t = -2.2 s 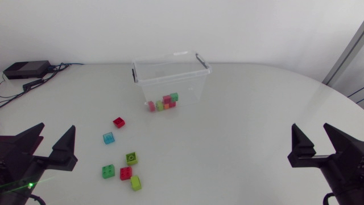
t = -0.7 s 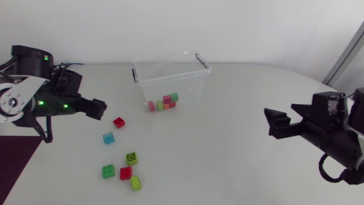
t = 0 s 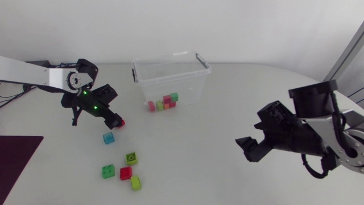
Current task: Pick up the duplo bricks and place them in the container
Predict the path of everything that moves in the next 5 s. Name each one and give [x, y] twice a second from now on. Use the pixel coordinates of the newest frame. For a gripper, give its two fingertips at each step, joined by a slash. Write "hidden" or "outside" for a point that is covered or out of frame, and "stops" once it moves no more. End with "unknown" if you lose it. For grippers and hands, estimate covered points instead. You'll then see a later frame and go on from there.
red duplo brick: [119, 122] [120, 123] [124, 94] [135, 66] [160, 77] [182, 90] [184, 88] [184, 88] [184, 88] [184, 88] hidden
robot's left gripper: [111, 116]/[123, 128] [118, 123]/[124, 132] [120, 116]/[123, 120] [136, 55]/[140, 60] [137, 65]/[148, 74] [101, 90]/[111, 103] [96, 103]/[105, 118] [97, 106]/[105, 122] [96, 109]/[104, 125] [96, 110]/[104, 126] [94, 128]/[100, 146]
robot's right gripper: [234, 145]/[254, 129] [218, 160]/[234, 140] [206, 167]/[219, 145] [191, 171]/[203, 146] [181, 180]/[191, 153] [165, 195]/[169, 164] [173, 193]/[171, 161] [158, 194]/[154, 163] [143, 203]/[139, 173] [139, 200]/[137, 182] [144, 176]/[143, 165]

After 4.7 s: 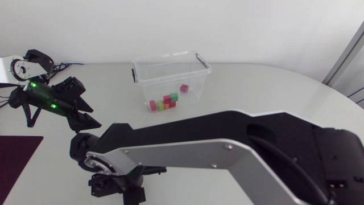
lime duplo brick: hidden hidden [161, 88] hidden hidden [179, 92] stops
translucent blue duplo brick: hidden [109, 138] [109, 138] [106, 128] [109, 94] [131, 65] [149, 88] [152, 95] stops
robot's left gripper: [95, 113]/[102, 129] [99, 128]/[103, 147] [110, 131]/[113, 148] [110, 131]/[112, 137] [114, 93]/[116, 99] [133, 58]/[137, 63] [147, 58]/[155, 65] [130, 68]/[141, 79] [112, 123]/[118, 144] [103, 153]/[105, 176] [108, 168]/[109, 187]
robot's right gripper: [140, 196]/[138, 186] [146, 159]/[146, 147] [160, 109]/[163, 100] [171, 62]/[177, 57] [176, 64]/[182, 60] [178, 71]/[193, 61] [194, 90]/[212, 76] [211, 107]/[231, 91] [218, 122]/[239, 106] [225, 127]/[246, 110] [228, 132]/[249, 115]

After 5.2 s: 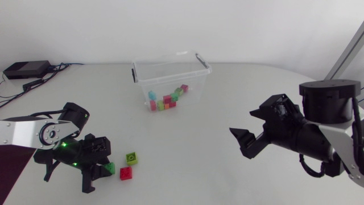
green duplo brick: [109, 169] [123, 111] [136, 80] [147, 92] [156, 101] stops
lime duplo brick: [131, 158] [131, 158] [131, 158] [131, 158] [131, 158] [131, 158] [131, 158] [131, 158] [131, 158] [131, 158] [131, 151]
robot's left gripper: [111, 168]/[111, 177] [116, 122]/[117, 130] [140, 64]/[144, 69] [146, 61]/[153, 67] [128, 58]/[146, 69] [101, 65]/[124, 76] [111, 111]/[127, 130] [120, 141]/[126, 167] [129, 141]/[131, 165] [131, 147]/[133, 170] [129, 151]/[129, 159]
robot's right gripper: [228, 133]/[250, 116] [227, 140]/[248, 122] [237, 139]/[259, 123] [269, 114]/[301, 103] [289, 118]/[327, 110] [294, 125]/[332, 120] [294, 130]/[332, 126] stops

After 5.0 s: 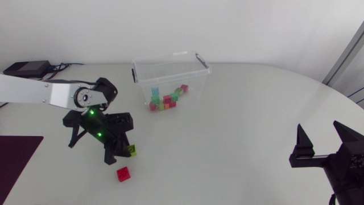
lime duplo brick: [131, 151] [141, 107] [152, 63] [176, 87] [182, 96] stops
red duplo brick: [123, 174] [123, 174] [123, 174] [123, 174] [123, 174] [123, 174] [123, 174] [130, 145] [140, 96] [151, 80] [162, 86]
robot's left gripper: [129, 151]/[129, 159] [139, 62]/[143, 68] [149, 58]/[153, 62] [136, 53]/[152, 61] [109, 114]/[121, 133] [111, 151]/[119, 177] [118, 160]/[123, 186] [120, 170]/[122, 180] [131, 98]/[136, 105] [151, 60]/[157, 65] [141, 53]/[158, 62]

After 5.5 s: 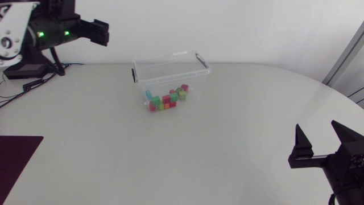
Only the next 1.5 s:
robot's left gripper: [84, 21]/[114, 31] [27, 57]/[64, 62] [28, 97]/[64, 101] [38, 116]/[72, 119]
robot's right gripper: [292, 128]/[329, 124] [292, 128]/[329, 124] [291, 128]/[328, 124] [287, 127]/[321, 125]

